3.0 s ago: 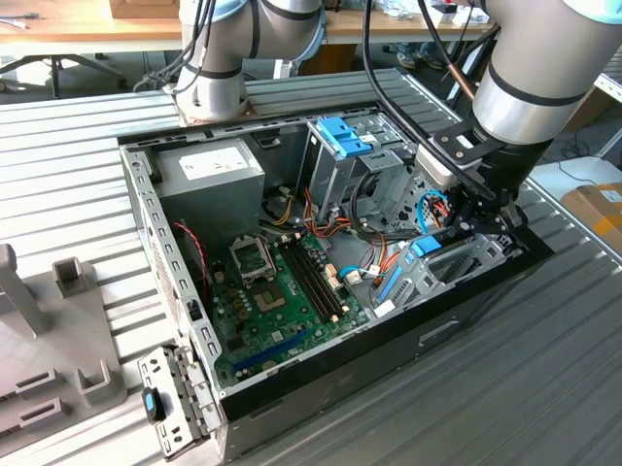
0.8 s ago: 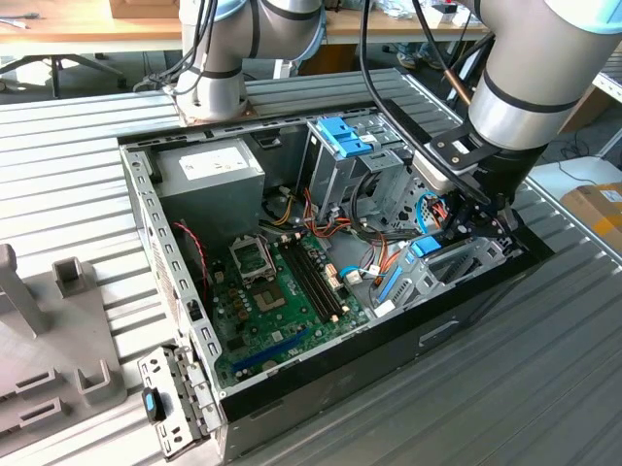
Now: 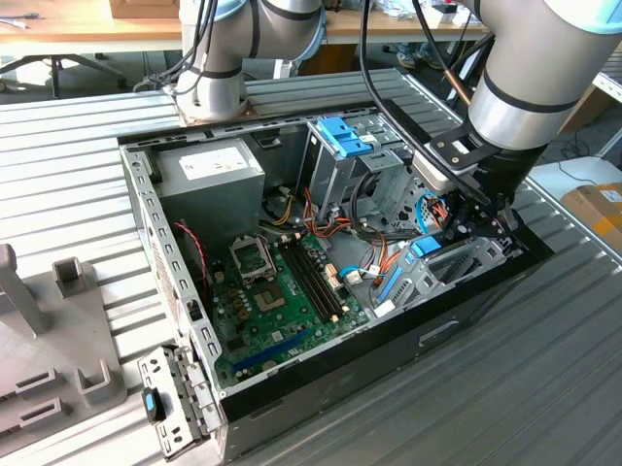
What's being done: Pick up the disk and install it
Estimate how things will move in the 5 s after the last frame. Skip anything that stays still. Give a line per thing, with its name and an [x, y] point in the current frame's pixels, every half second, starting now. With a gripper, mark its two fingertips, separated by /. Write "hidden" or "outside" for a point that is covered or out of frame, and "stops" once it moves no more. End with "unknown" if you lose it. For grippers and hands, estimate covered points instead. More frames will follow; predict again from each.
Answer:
gripper: [450, 229]/[453, 233] [450, 229]/[453, 233] [447, 226]/[456, 236] [441, 218]/[463, 243] [445, 213]/[466, 239] [453, 202]/[475, 228] [457, 200]/[479, 225] [454, 201]/[477, 227] [448, 204]/[471, 230] [447, 205]/[469, 231] [442, 202]/[462, 229]

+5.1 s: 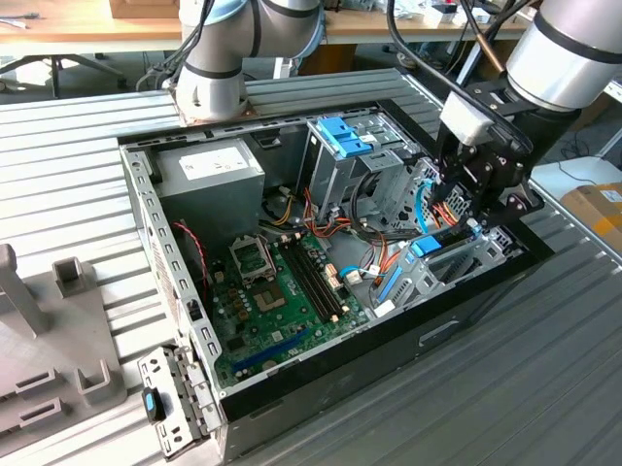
gripper: [441, 202]/[462, 229] [444, 198]/[464, 225] [445, 198]/[465, 225] [445, 198]/[465, 225] [444, 197]/[464, 224] [444, 192]/[464, 219] [449, 180]/[470, 207] [454, 174]/[474, 200] [456, 177]/[477, 203] [455, 183]/[476, 209] [455, 183]/[476, 210]

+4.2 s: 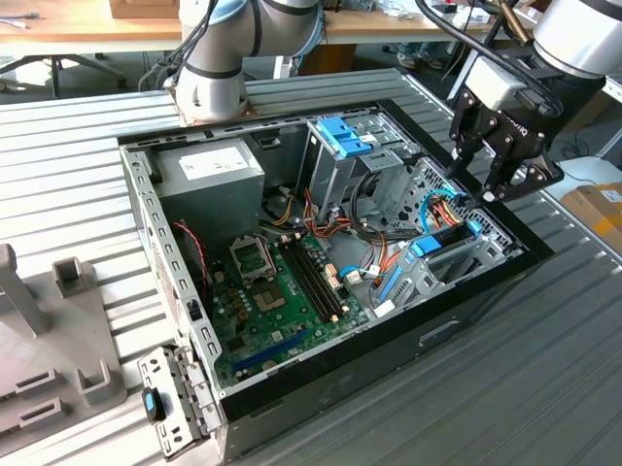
gripper: [456, 179]/[477, 206] [455, 183]/[476, 210] [456, 185]/[474, 209] [457, 186]/[473, 208] [457, 187]/[473, 208] [457, 187]/[473, 207] [458, 190]/[470, 205] [460, 192]/[468, 203] stops

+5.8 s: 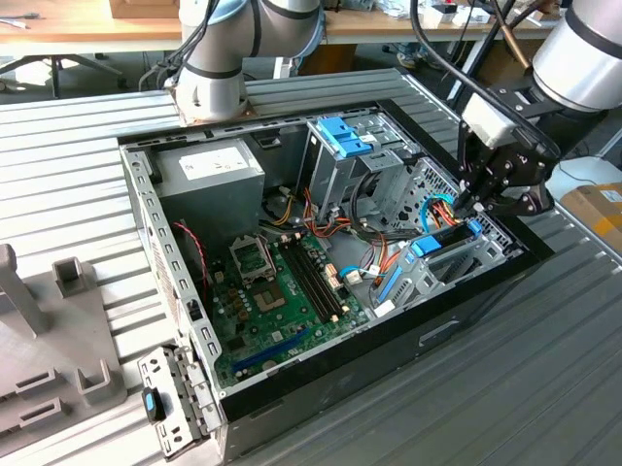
gripper: [465, 208]/[468, 212] [461, 211]/[464, 215] [464, 210]/[467, 214] [463, 212]/[466, 216] [461, 215]/[464, 219] [462, 214]/[465, 218] [461, 218]/[464, 222] stops

